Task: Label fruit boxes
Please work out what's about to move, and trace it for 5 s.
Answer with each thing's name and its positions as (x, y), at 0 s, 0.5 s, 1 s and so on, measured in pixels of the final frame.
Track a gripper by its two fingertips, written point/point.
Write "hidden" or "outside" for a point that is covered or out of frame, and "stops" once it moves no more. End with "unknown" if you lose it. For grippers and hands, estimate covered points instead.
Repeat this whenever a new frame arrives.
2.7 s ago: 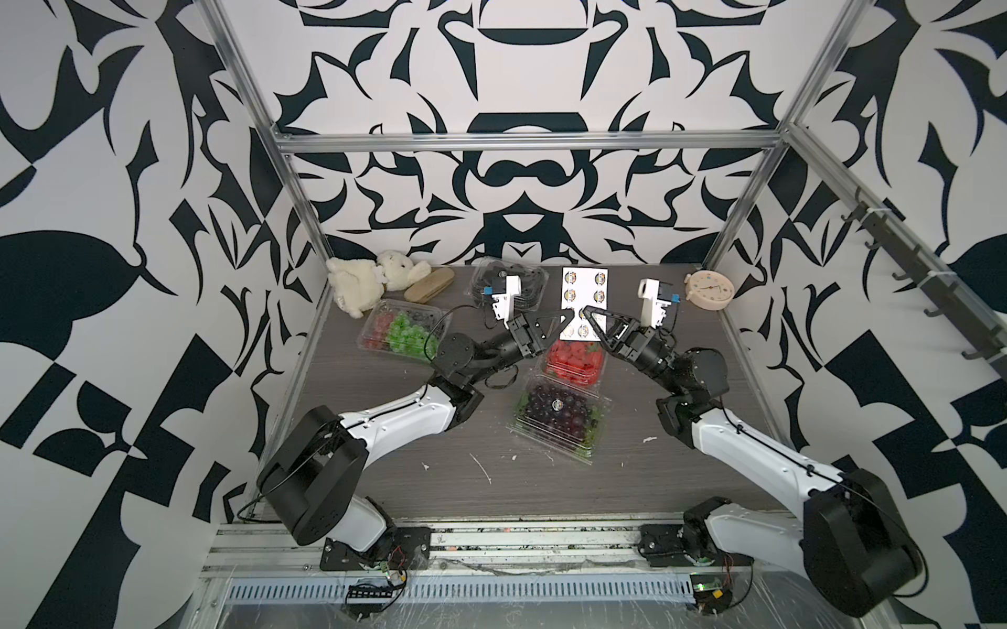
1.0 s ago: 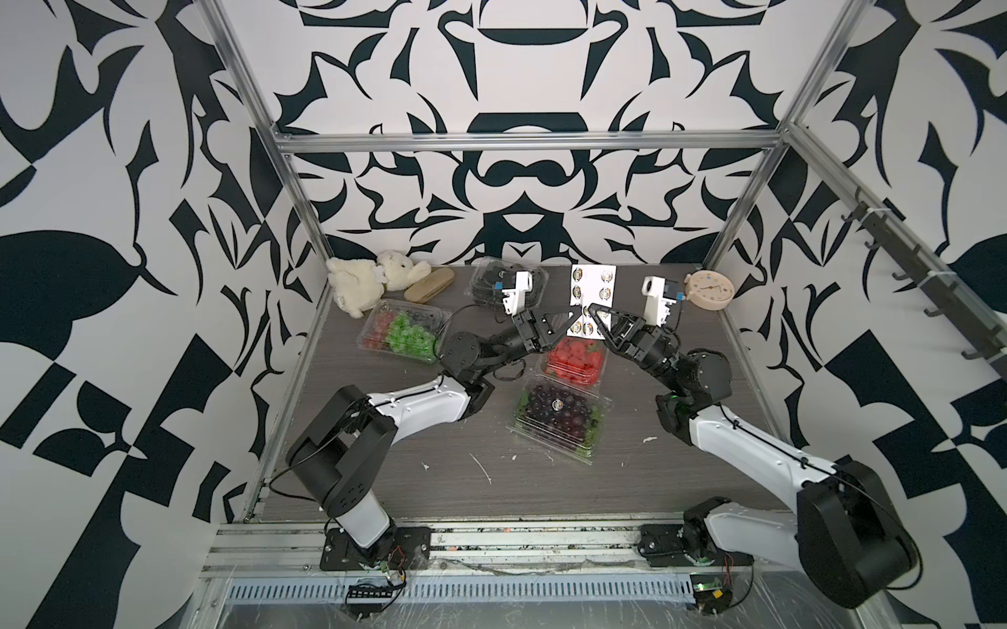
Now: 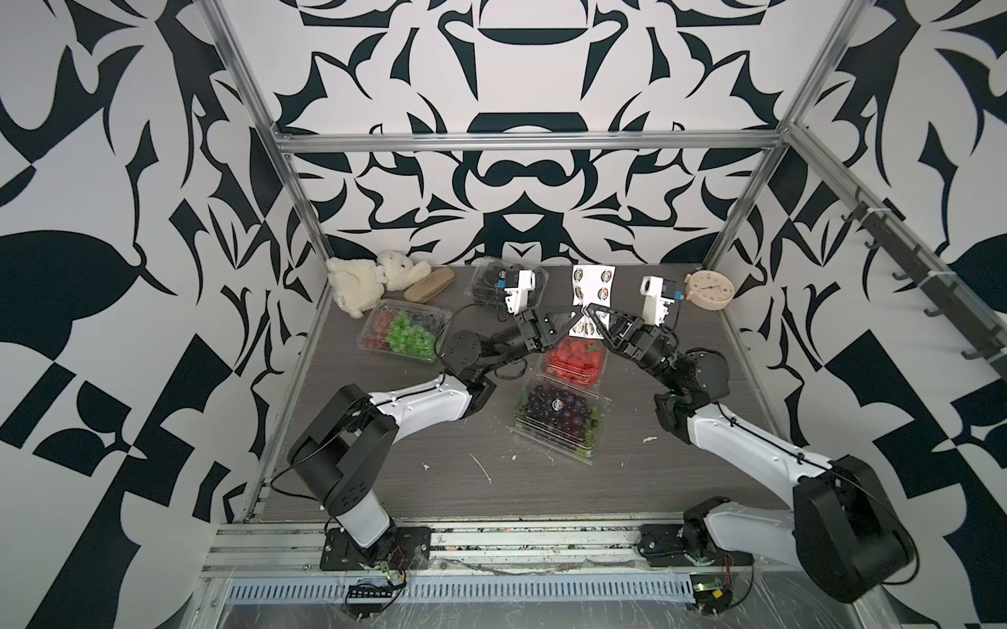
left gripper: (582, 307)/(584, 311) (582, 307)/(584, 311) (544, 307)/(546, 311) (554, 310)/(554, 314) (574, 317)/(575, 321) (583, 320)/(584, 325) stops
right gripper: (588, 305)/(587, 308) (588, 305)/(587, 308) (593, 310)/(592, 314) (590, 319)/(588, 322) (590, 319)/(588, 322) (590, 319)/(588, 322) (590, 319)/(588, 322) (590, 319)/(588, 322) (590, 320)/(588, 324) (593, 329)/(591, 335) (594, 337)/(592, 342)

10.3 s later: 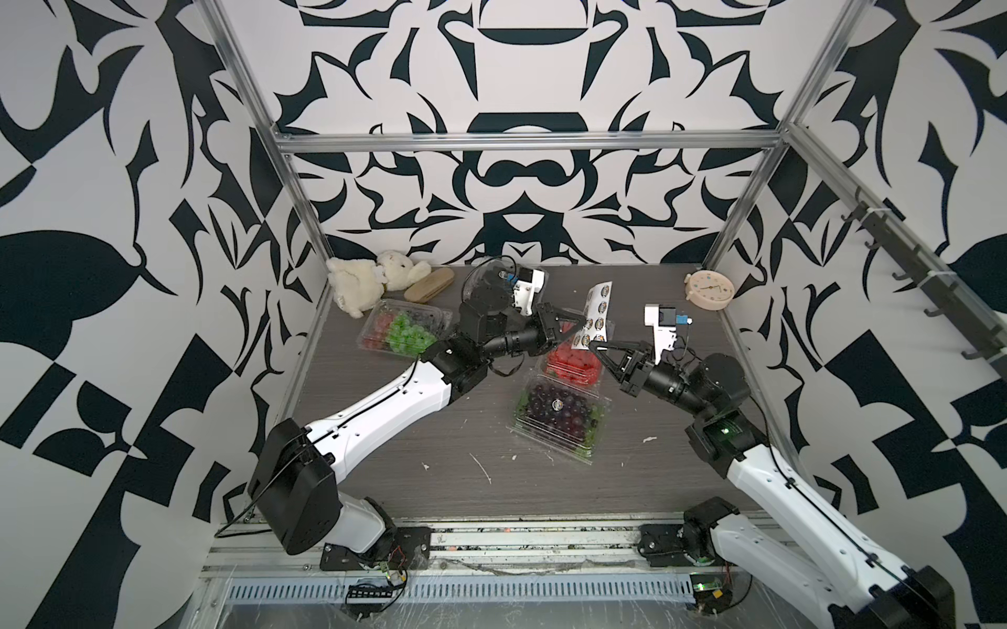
white sticker sheet: (593, 318) (597, 318) (601, 318) (614, 318) (625, 320) stops
small round fruit sticker: (588, 322) (578, 315) (565, 307) (565, 306) (574, 319) (577, 331) (575, 338) (574, 340) hidden hidden (574, 341)
left gripper: (587, 318)/(587, 322) (575, 310)/(575, 315) (562, 302)/(562, 306) (563, 301)/(563, 305) (575, 315)/(573, 318) (578, 327)/(576, 329) stops
right gripper: (590, 341)/(588, 344) (595, 342)/(593, 346) (600, 344)/(599, 347) (612, 345)/(611, 349) (622, 348)/(620, 351) stops

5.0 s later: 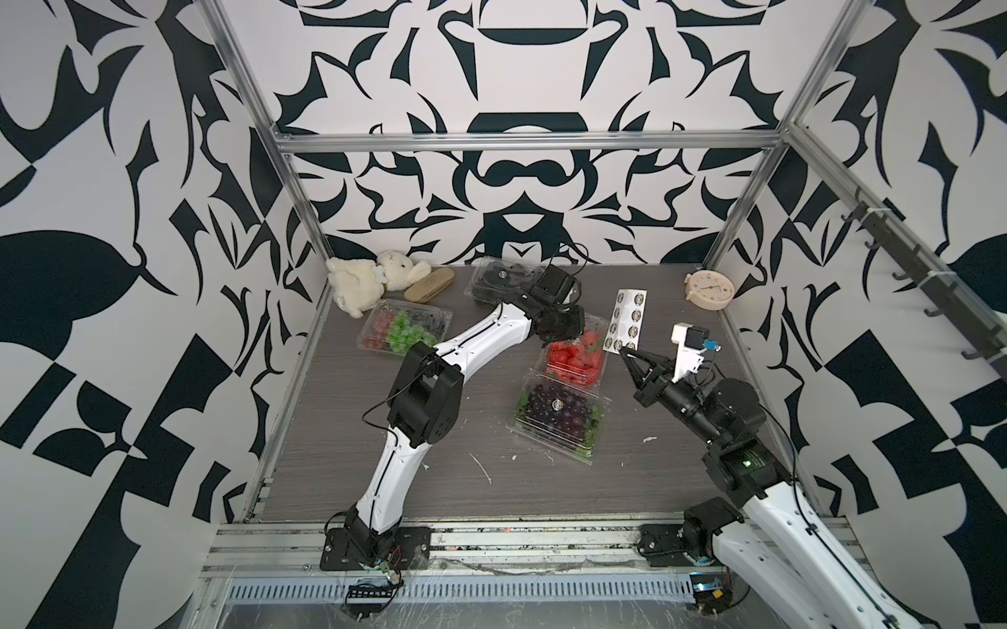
white sticker sheet: (625, 322) (625, 322) (626, 322) (626, 321) (603, 322) (592, 310) (585, 297) stops
left gripper: (582, 333)/(579, 337) (582, 338)/(579, 341) (579, 340)/(576, 343) (568, 338)/(565, 341) (570, 307)/(570, 311) (568, 309)/(568, 314) (566, 316)/(566, 321) (571, 310)/(572, 317) stops
right gripper: (622, 348)/(620, 351) (622, 348)/(620, 351) (622, 348)/(620, 351) (622, 346)/(620, 349) (603, 348)/(601, 351) (592, 335)/(591, 339) (585, 322)/(584, 326) stops

